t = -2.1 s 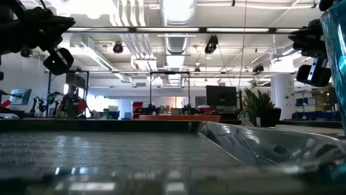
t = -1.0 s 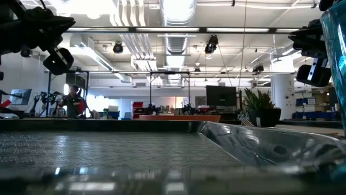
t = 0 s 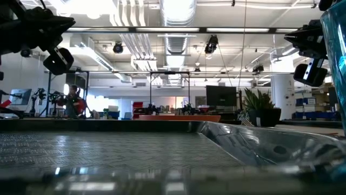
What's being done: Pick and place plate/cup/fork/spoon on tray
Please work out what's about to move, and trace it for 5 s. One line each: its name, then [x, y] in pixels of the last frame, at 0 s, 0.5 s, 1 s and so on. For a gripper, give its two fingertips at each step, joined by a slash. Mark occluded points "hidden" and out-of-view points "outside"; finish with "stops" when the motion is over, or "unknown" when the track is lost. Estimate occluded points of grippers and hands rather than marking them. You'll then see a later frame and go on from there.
robot's left gripper: [75, 27]/[75, 27] [75, 24]/[75, 24] [83, 24]/[83, 24] [93, 15]/[88, 0] [118, 27]/[117, 12] [137, 64]/[138, 67] [147, 91]/[144, 97] [147, 106]/[142, 112] [146, 110]/[142, 115] [145, 114]/[140, 119] [149, 120]/[144, 126]
robot's right gripper: [289, 38]/[289, 38] [280, 35]/[280, 36] [275, 21]/[275, 21] outside outside outside outside outside outside stops

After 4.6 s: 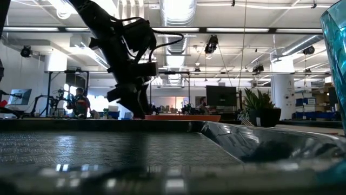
orange plate: [180, 119] [180, 119] [180, 119] [162, 107] [144, 74] [111, 58] [87, 56] [64, 64] [57, 70] [73, 84] [90, 97]
robot's left gripper: [149, 111]/[145, 117] [149, 123]/[144, 129] [155, 124]/[152, 129] [149, 115]/[149, 115] [135, 56]/[135, 56] [99, 31]/[99, 31] [49, 12]/[49, 12] outside outside outside outside

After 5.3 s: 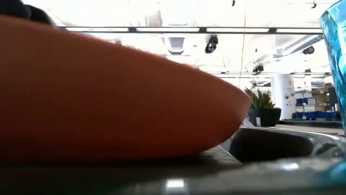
orange plate: [95, 97] [97, 122] [97, 125] [97, 125] [97, 125] [97, 125] [97, 125] [117, 122] [146, 119] [162, 117] [165, 117]
dark green tray: [165, 156] [165, 156] [165, 156] [165, 156] [165, 156] [165, 156] [165, 156] [165, 153] [165, 148] [165, 145] [165, 144]
robot's left gripper: outside outside [109, 11]/[110, 1] outside [92, 3]/outside [91, 5]/outside [91, 5]/outside [91, 5]/outside [91, 5]/outside [91, 6]/[93, 0] [87, 18]/[88, 15]
robot's right gripper: outside outside outside outside [185, 41]/[185, 41] [184, 83]/[184, 83] [185, 108]/[185, 108] [198, 128]/[198, 128] [211, 127]/[211, 127] [211, 123]/[211, 123] [173, 9]/[173, 9]

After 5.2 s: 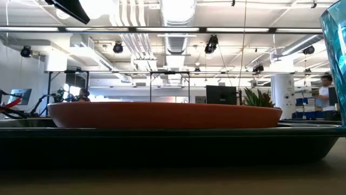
robot's left gripper: [88, 23]/[89, 22] [76, 46]/[77, 47] [91, 86]/[94, 83] [110, 100]/[120, 95] [104, 127]/[115, 124] [117, 116]/[128, 114] [123, 105]/[127, 104] [113, 104]/[106, 105] [119, 110]/[111, 112] [129, 113]/[120, 115] [127, 118]/[118, 119]

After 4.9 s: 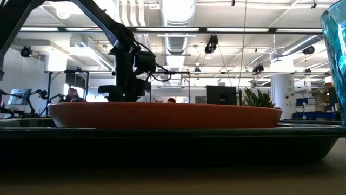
robot's left gripper: [128, 118]/[119, 119] [127, 119]/[120, 119] [124, 128]/[117, 127] [138, 110]/[133, 110] [137, 118]/[134, 121] [133, 119]/[131, 120] [130, 130]/[129, 131] [127, 132]/[127, 132] [129, 124]/[129, 124] [129, 118]/[129, 118] [130, 118]/[129, 118]

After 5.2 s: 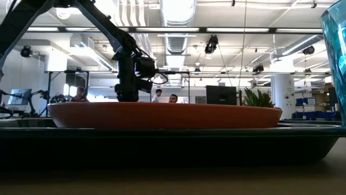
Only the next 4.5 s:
metal spoon: hidden hidden hidden hidden hidden hidden hidden hidden [101, 67] [79, 40]
robot's left gripper: [129, 120]/[128, 119] [127, 125]/[126, 125] [131, 116]/[130, 116] [125, 120]/[126, 121] [125, 124]/[126, 125] [121, 133]/[122, 134] [121, 134]/[121, 134] [119, 123]/[119, 123] [111, 84]/[111, 84] [81, 42]/[81, 42]

